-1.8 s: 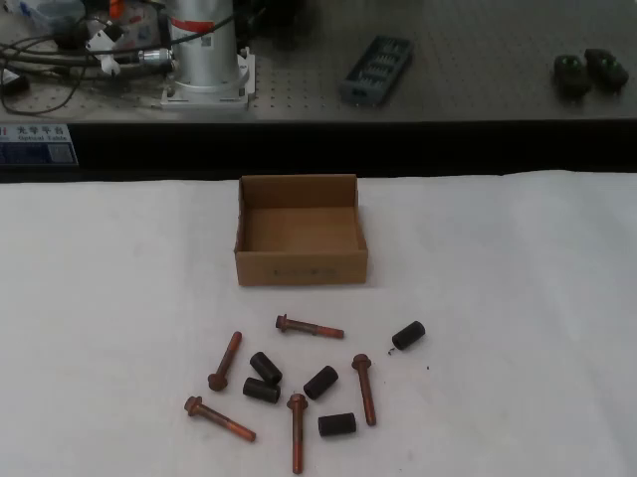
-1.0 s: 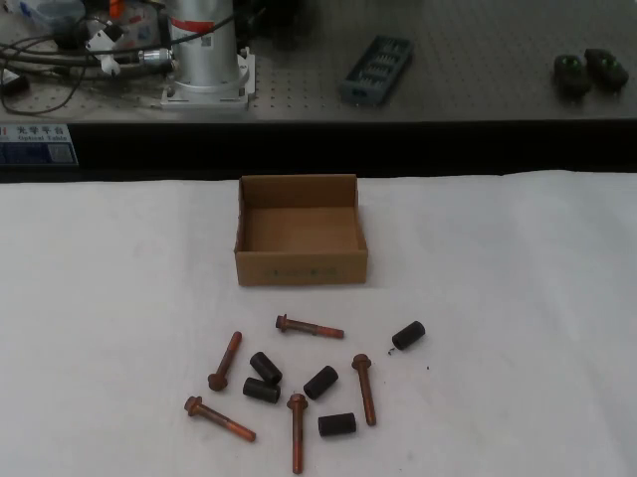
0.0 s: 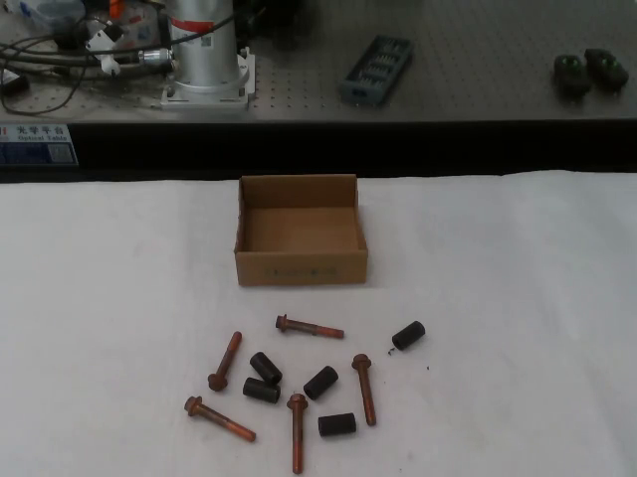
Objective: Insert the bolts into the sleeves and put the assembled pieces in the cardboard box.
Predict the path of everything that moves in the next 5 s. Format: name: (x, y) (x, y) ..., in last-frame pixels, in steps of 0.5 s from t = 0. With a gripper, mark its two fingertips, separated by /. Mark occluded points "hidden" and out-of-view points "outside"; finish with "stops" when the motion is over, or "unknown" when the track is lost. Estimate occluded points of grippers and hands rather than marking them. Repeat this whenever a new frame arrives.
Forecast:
copper flange bolt: (219, 418) (219, 418) (219, 418) (219, 418) (219, 418) (219, 418) (219, 418) (219, 418) (220, 417) (229, 407) (249, 373)
robot's left gripper: outside outside outside outside (0, 303)/(1, 304) outside outside outside outside outside outside
robot's right gripper: outside outside outside (576, 328)/(580, 327) (363, 302)/(366, 300) (235, 335)/(244, 327) (220, 382)/(239, 361) (200, 417)/(220, 395) (197, 422)/(217, 402) (217, 417)/(228, 404) (226, 411)/(230, 407)

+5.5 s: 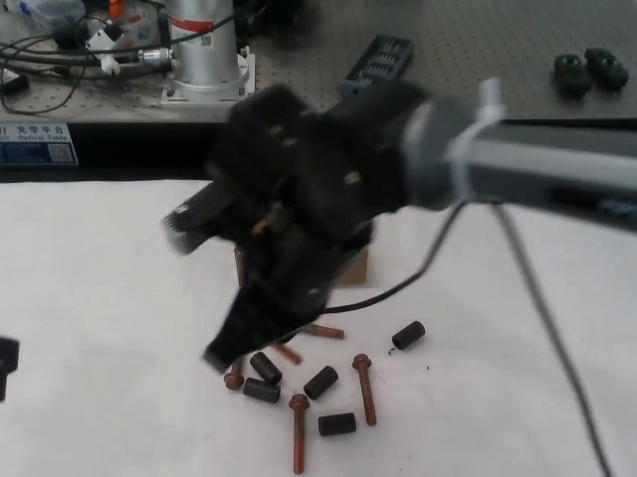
copper flange bolt: (269, 340) (433, 322) (553, 323) hidden hidden hidden hidden hidden hidden hidden hidden
black cylindrical sleeve: (262, 390) (262, 390) (262, 390) (262, 390) (263, 389) (266, 388) (261, 397) (263, 397) (297, 299) (350, 299) (401, 341)
copper flange bolt: (238, 361) (238, 361) (238, 361) (238, 361) hidden hidden hidden hidden (223, 355) stops
robot's left gripper: outside (167, 226)/(150, 255) (311, 248)/(284, 261) (324, 294)/(298, 298) (319, 326)/(293, 327) (324, 324)/(300, 325) (320, 341)/(291, 342) (308, 339)/(292, 340) (335, 228)/(322, 242) (409, 200)/(403, 225) (462, 243)/(462, 272)
robot's right gripper: (259, 336)/(263, 332) (459, 312)/(464, 309) (627, 348)/(634, 345) outside outside outside outside outside outside outside (549, 212)/(549, 206)

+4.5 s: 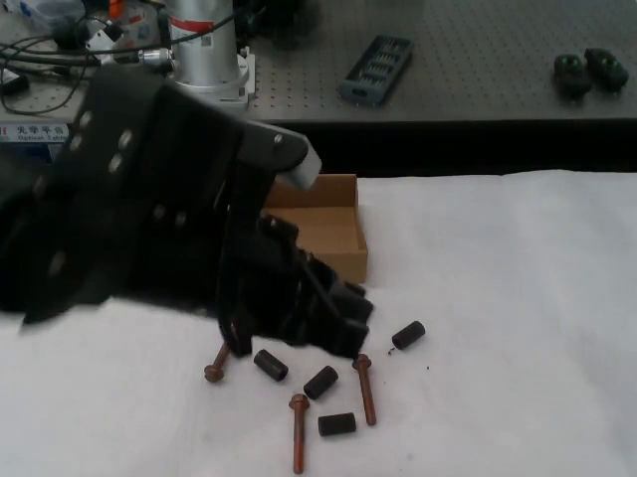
copper flange bolt: hidden hidden (484, 244) (464, 250) (463, 252) (447, 259) (434, 263) (433, 257) (429, 285) (372, 286) (303, 211)
black cylindrical sleeve: (350, 299) (401, 341) (432, 365) (438, 347) (441, 333) (443, 339) (443, 340) (441, 321) (431, 300) (370, 269) (302, 195)
robot's left gripper: (409, 200)/(403, 225) (462, 243)/(462, 272) (456, 260)/(457, 288) (456, 239)/(459, 268) (455, 225)/(459, 255) (456, 231)/(460, 260) (455, 228)/(460, 257) (443, 194)/(452, 224) (436, 178)/(445, 209) (347, 92)/(361, 122) (291, 70)/(297, 99)
robot's right gripper: outside (549, 212)/(549, 206) (486, 231)/(486, 224) (465, 239)/(464, 232) (466, 237)/(465, 230) (443, 252)/(442, 245) (428, 260)/(428, 252) (428, 255)/(427, 247) (416, 284)/(419, 248) (568, 224)/(570, 221) (628, 345)/(631, 343)

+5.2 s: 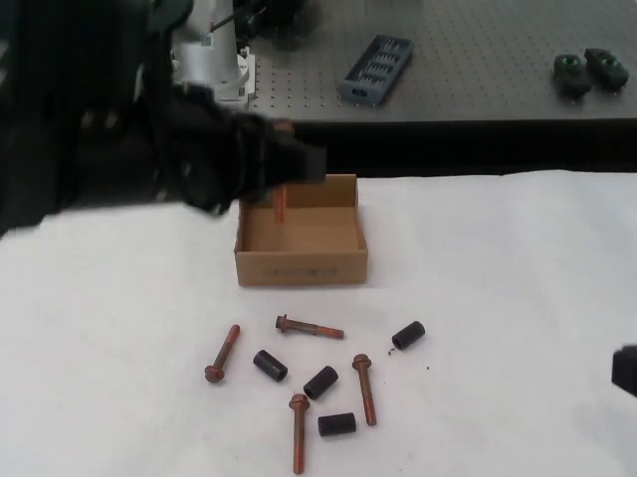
copper flange bolt: (282, 171) (316, 152) (274, 140) (276, 193) (281, 212) (286, 231) (320, 236) (341, 241) (341, 241) hidden hidden
black cylindrical sleeve: (282, 154) (317, 140) (274, 130) (276, 185) (280, 205) (285, 226) (322, 234) (344, 238) (344, 238) hidden hidden
robot's left gripper: (296, 18)/(300, 46) (348, 37)/(347, 58) (288, 34)/(289, 51) (295, 118)/(295, 132) (294, 151)/(295, 164) (291, 147)/(292, 169) (304, 113)/(305, 133) (266, 155)/(258, 166) (325, 212)/(312, 219) (299, 263)/(295, 264) (309, 282)/(308, 282)
robot's right gripper: outside outside outside outside outside outside outside (635, 400)/outside outside outside outside

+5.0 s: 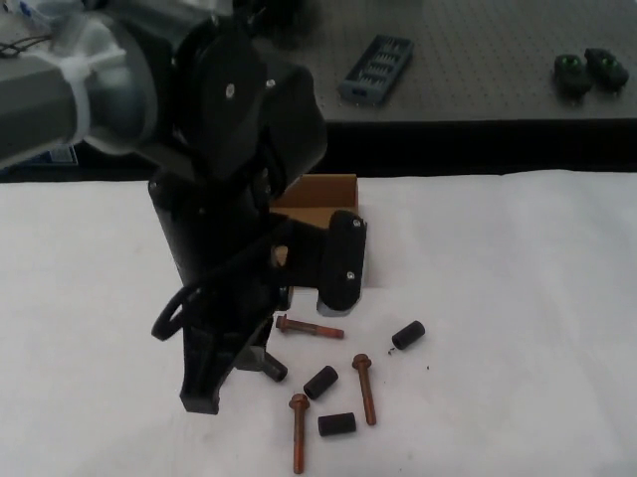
black cylindrical sleeve: (271, 365) hidden hidden (276, 362) (274, 363) hidden (302, 201) (261, 256) (195, 342) (147, 400) (135, 419)
robot's left gripper: (309, 282)/(308, 282) (348, 313)/(313, 308) (343, 328)/(312, 321) (325, 300)/(297, 294) (320, 305)/(303, 301) (321, 274)/(306, 274) (343, 125)/(328, 139) (311, 113)/(300, 133) (215, 213)/(210, 237) (140, 281)/(142, 305) (124, 301)/(126, 325)
robot's right gripper: outside outside outside outside outside outside outside (629, 410)/(631, 409) (481, 352)/(484, 352) (315, 329)/(318, 329) (303, 366)/(306, 365)

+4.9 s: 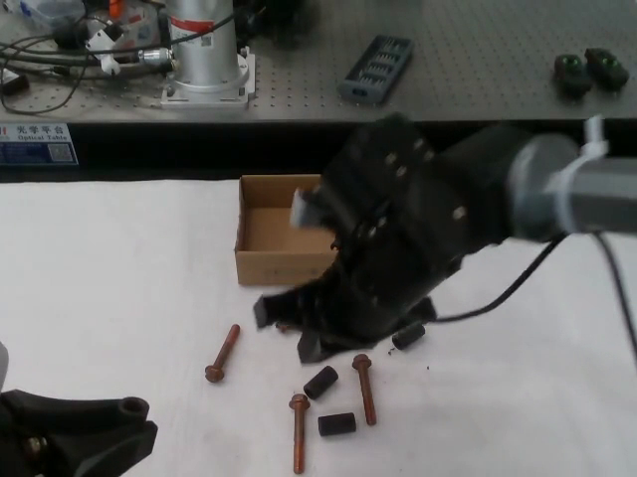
black cylindrical sleeve: (133, 416) (143, 428) (143, 428) (143, 428) (172, 441) (245, 413) (345, 448) (380, 417) (391, 381) (395, 365) (397, 361)
copper flange bolt: (299, 432) (299, 432) (301, 432) (306, 428) (322, 362) (406, 272) (447, 239) (422, 314) (436, 246) (436, 276) (410, 279)
robot's left gripper: (124, 300)/(126, 325) (137, 313)/(139, 337) (138, 314)/(139, 338) (138, 314)/(139, 338) (176, 333)/(175, 357) (258, 305)/(257, 327) (392, 370)/(387, 390) (399, 326)/(398, 346) (399, 293)/(400, 315) (396, 271)/(400, 295) (395, 266)/(400, 290)
robot's right gripper: (305, 344)/(309, 344) (286, 420)/(314, 418) (283, 431)/(309, 429) (296, 429)/(302, 428) (315, 331)/(321, 329) (411, 243)/(418, 240) (452, 212)/(457, 206) (418, 305)/(424, 294) (426, 270)/(432, 260) (434, 247)/(441, 239) (400, 258)/(406, 250)

